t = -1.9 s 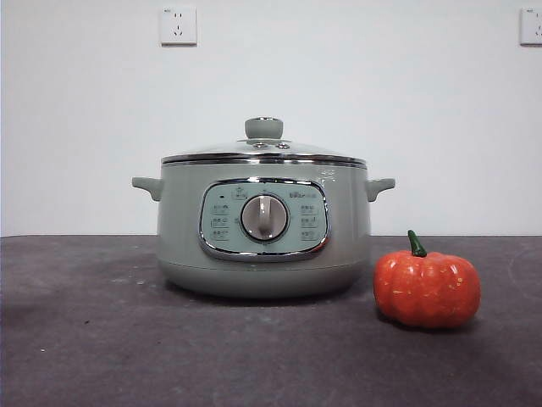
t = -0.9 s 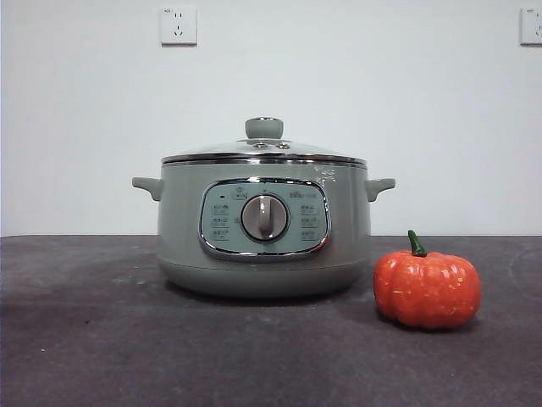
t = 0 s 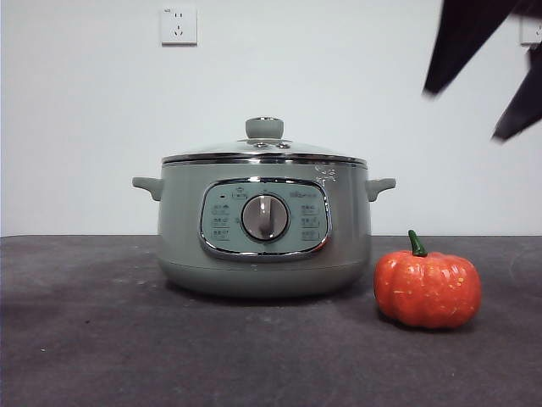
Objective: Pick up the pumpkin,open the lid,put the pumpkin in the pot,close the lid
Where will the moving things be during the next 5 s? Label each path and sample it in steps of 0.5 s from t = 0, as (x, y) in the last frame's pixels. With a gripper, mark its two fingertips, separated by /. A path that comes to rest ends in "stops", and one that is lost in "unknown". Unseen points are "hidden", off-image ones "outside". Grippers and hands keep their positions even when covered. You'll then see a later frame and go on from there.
orange pumpkin: (427, 287) (427, 287) (434, 282) (447, 148) (468, 37) (482, 2) (484, 1) (484, 1) (470, 8) (414, 36) (333, 99)
glass pot lid with green knob: (263, 146) (263, 146) (263, 146) (263, 146) (263, 146) (263, 146) (263, 146) (263, 146) (249, 126) (189, 45) (157, 0)
left gripper: outside outside outside outside outside (236, 108)/(284, 88) (246, 139)/(290, 129) (249, 137)/(284, 132) (249, 137)/(284, 132) outside outside
right gripper: (429, 93)/(498, 139) (388, 256)/(460, 263) (396, 269)/(465, 268) (409, 133)/(483, 145) outside outside outside outside outside outside (305, 78)/(364, 101)

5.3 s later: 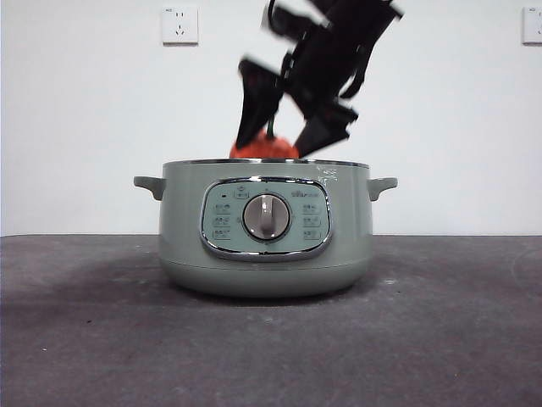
glass pot lid with green knob: hidden hidden hidden (175, 15) (232, 79) (260, 135) (264, 143) stops
left gripper: outside outside outside outside (217, 59)/(257, 52) (245, 119)/(281, 115) (250, 133)/(285, 130) (243, 127)/(283, 118) (235, 109)/(285, 87) outside outside
right gripper: (240, 147)/(292, 158) (246, 200)/(297, 204) (240, 174)/(302, 179) outside outside outside outside outside outside outside outside

